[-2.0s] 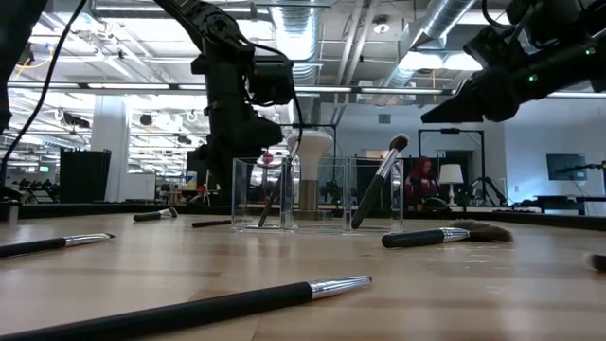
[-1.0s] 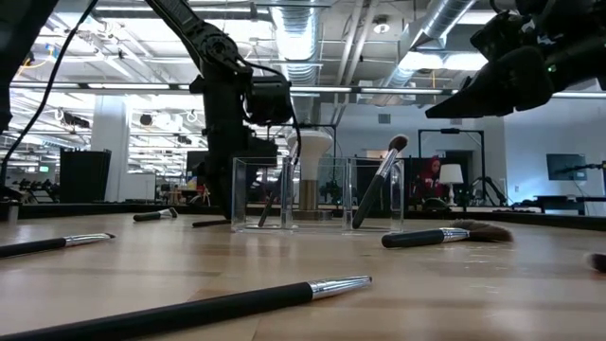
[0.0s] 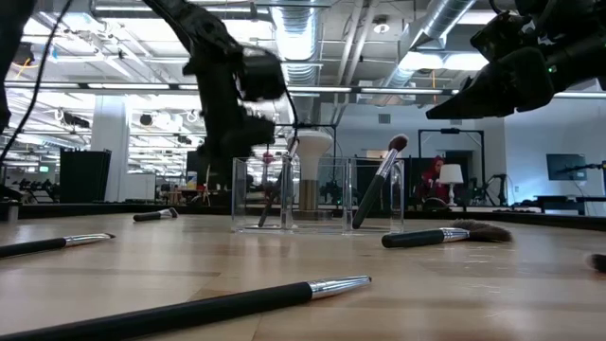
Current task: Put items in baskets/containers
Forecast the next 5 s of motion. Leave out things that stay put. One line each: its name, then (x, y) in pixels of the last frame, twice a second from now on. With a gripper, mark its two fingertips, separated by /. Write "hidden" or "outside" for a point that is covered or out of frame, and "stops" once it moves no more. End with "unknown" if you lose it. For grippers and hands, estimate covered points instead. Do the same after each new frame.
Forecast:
thin black detail brush: (237, 183) (258, 82) (272, 84) (281, 125) (271, 161) (265, 181) stops
short flat-top makeup brush: (155, 215) (155, 215) (155, 215) (155, 215) (155, 215) (155, 215) (155, 215) (155, 215) (155, 215) (154, 215) (163, 192)
robot's left gripper: (237, 194)/(238, 194) (269, 67)/(269, 67) (278, 67)/(278, 66) (289, 107)/(290, 106) (286, 125)/(288, 120) (282, 131)/(287, 121) (232, 79)/(237, 73) (181, 158)/(192, 158) (164, 204)/(178, 204) (155, 219)/(167, 222) (161, 214)/(165, 215)
robot's right gripper: (428, 115)/(425, 116) (428, 114)/(425, 115) (428, 113)/(426, 117) (439, 139)/(436, 143) (446, 184)/(443, 186) (454, 186)/(450, 189) (455, 183)/(451, 185) (445, 132)/(440, 136) (447, 116)/(440, 118) (448, 120)/(441, 121) (442, 114)/(437, 117)

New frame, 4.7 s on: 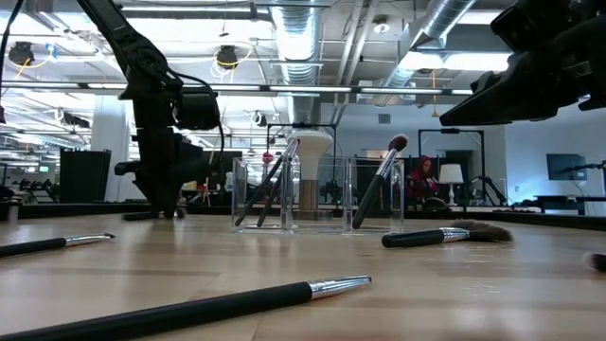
short flat-top makeup brush: (153, 215) (169, 177) (215, 69) (251, 9) (271, 6) (291, 3) (301, 2) (305, 3) (309, 4) (335, 5) (372, 25)
robot's left gripper: (163, 216)/(167, 217) (178, 197)/(179, 197) (235, 14)/(234, 11) outside outside outside outside outside outside outside outside
robot's right gripper: (448, 119)/(441, 121) (423, 99)/(420, 104) outside outside outside outside outside outside outside outside (359, 13)/(359, 17)

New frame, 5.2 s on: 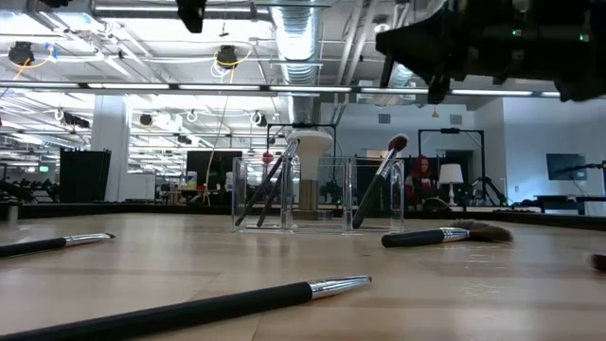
short flat-top makeup brush: (393, 44) (367, 93) (367, 123) (370, 174) stops
robot's right gripper: (375, 43)/(375, 47) (350, 95)/(350, 99) (348, 113)/(349, 118) (349, 124)/(350, 129) (359, 86)/(359, 94) (371, 61)/(368, 74) (360, 60)/(358, 69) (430, 106)/(427, 112) (452, 135)/(445, 141) (558, 178)/(542, 180) outside

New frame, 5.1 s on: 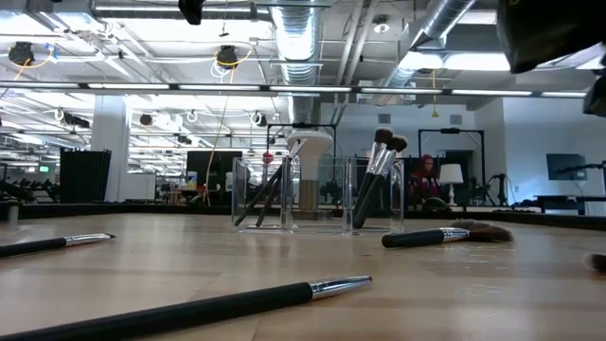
long black blending brush: (600, 262) (600, 262) (600, 265) (592, 244) (558, 142) (507, 54) (408, 44) (325, 63) (324, 34) (325, 37) (325, 40)
robot's left gripper: outside outside outside outside outside outside outside outside (266, 2)/outside (307, 10)/outside (329, 8)/outside
robot's right gripper: outside outside outside outside (535, 106)/(532, 107) (502, 81)/(501, 82) (395, 10)/(394, 12) (311, 50)/(312, 52) outside (323, 13)/(323, 15) (323, 13)/(323, 15)

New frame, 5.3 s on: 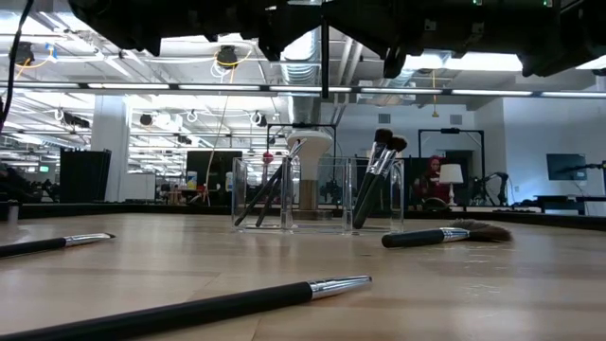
long black blending brush: (325, 40) (325, 44) (286, 52) (276, 83) (265, 113) (267, 148) (271, 183) stops
robot's left gripper: (333, 7)/outside outside (301, 15)/(301, 14) (289, 80)/(290, 78) (285, 89)/(286, 87) (280, 100)/(282, 92) (270, 51)/(265, 32) (212, 80)/(216, 63) (2, 201)/(21, 195) (62, 216)/(91, 212) (45, 261)/(63, 263)
robot's right gripper: (323, 13)/(323, 15) (323, 14)/(323, 18) (328, 24)/(330, 28) outside/(349, 4) (346, 8)/(348, 12) (345, 11)/(347, 14) (344, 23)/(346, 25) (391, 63)/(391, 63) (406, 85)/(406, 82) (399, 101)/(398, 99) (402, 113)/(400, 112)

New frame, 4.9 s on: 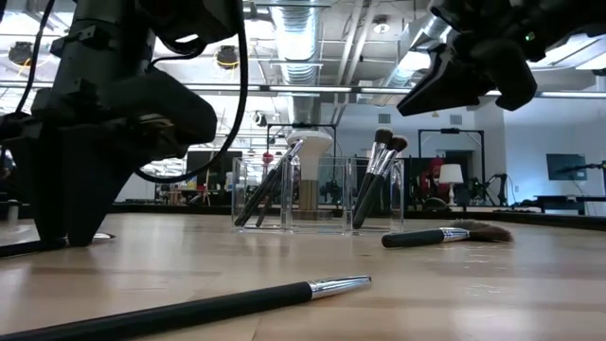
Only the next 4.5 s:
slim angled eyeshadow brush: (45, 245) (45, 242) (156, 242) (266, 242) (290, 242) (294, 243) (299, 243) (292, 243) (276, 174) (275, 68)
robot's left gripper: (41, 260)/(63, 262) (50, 260)/(51, 260) (196, 131)/(196, 131) (265, 66)/(265, 66) (265, 161)/(263, 156) (283, 210)/(277, 209) (287, 247)/(283, 250) (261, 267)/(261, 268) (256, 198)/(255, 198) (290, 58)/(290, 58)
robot's right gripper: (400, 112)/(398, 110) (412, 113)/(409, 111) (411, 128)/(409, 127) (400, 167)/(398, 165) (413, 132)/(411, 132) (429, 120)/(426, 120) (434, 123)/(430, 124) (440, 126)/(436, 126) stops

